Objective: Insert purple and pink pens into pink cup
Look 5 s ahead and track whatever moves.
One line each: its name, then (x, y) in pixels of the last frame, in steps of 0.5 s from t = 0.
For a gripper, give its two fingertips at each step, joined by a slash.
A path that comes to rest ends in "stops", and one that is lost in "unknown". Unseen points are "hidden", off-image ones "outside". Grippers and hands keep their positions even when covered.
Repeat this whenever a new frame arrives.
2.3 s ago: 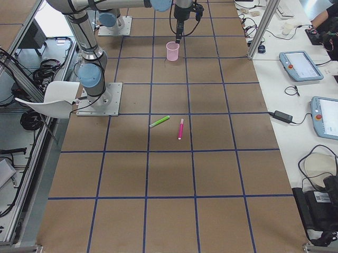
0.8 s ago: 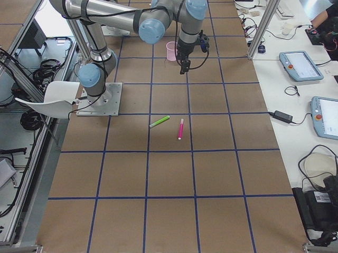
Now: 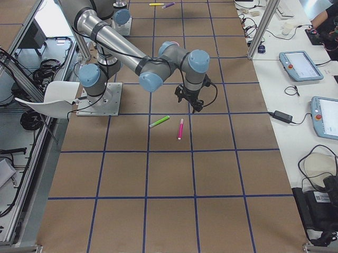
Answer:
pink pen: (181, 129) (181, 129) (181, 129) (181, 129) (181, 129) (181, 129) (180, 130) (183, 120) (192, 85) (188, 65) (183, 46)
robot's left gripper: outside outside outside/(176, 3) (173, 2)/(175, 5) (172, 3)/(174, 7) (172, 4)/(174, 7) (173, 5)/(173, 6) (176, 0)/(176, 1) outside outside outside
robot's right gripper: (180, 101)/(193, 111) (181, 121)/(196, 127) (178, 129)/(193, 133) (172, 132)/(187, 135) (171, 134)/(186, 138) (174, 136)/(183, 139) (174, 139)/(178, 141) (180, 127)/(184, 127) (190, 94)/(194, 94) (189, 65)/(193, 65) (181, 52)/(185, 52)

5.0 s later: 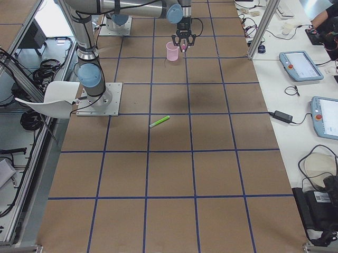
pink pen: (183, 46) (179, 44) (174, 42) (173, 44) (172, 46) (171, 49) stops
purple pen: hidden hidden hidden hidden hidden hidden hidden hidden hidden (173, 25) (175, 32)
robot's left gripper: outside outside outside outside outside outside outside outside (182, 13)/(183, 14) (181, 19)/(182, 20) (182, 26)/(183, 27)
robot's right gripper: (182, 53)/(186, 53) (178, 48)/(182, 48) (174, 47)/(177, 47) (170, 46)/(173, 46) (169, 46)/(172, 46) (167, 46)/(175, 46) (170, 43)/(182, 44) (177, 43)/(188, 49) (181, 37)/(186, 48) (186, 38)/(189, 48) (185, 39)/(187, 49)

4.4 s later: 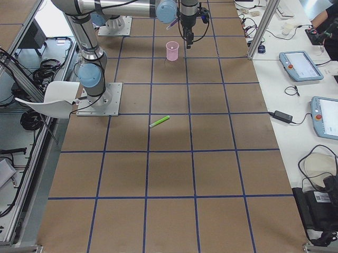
purple pen: (172, 24) (174, 31) (176, 36) (177, 37) (177, 38) (176, 42) (175, 46) (173, 51) stops
robot's left gripper: (180, 18)/(181, 19) (182, 25)/(183, 26) (184, 28)/(185, 29) (184, 31)/(185, 32) (182, 32)/(183, 33) (181, 34)/(182, 36) (180, 35)/(182, 38) (182, 26)/(186, 32) (183, 12)/(186, 20) outside/(179, 2) outside
robot's right gripper: (185, 37)/(188, 48) (186, 39)/(188, 50) (181, 38)/(181, 48) (178, 35)/(176, 46) (175, 35)/(174, 46) stops

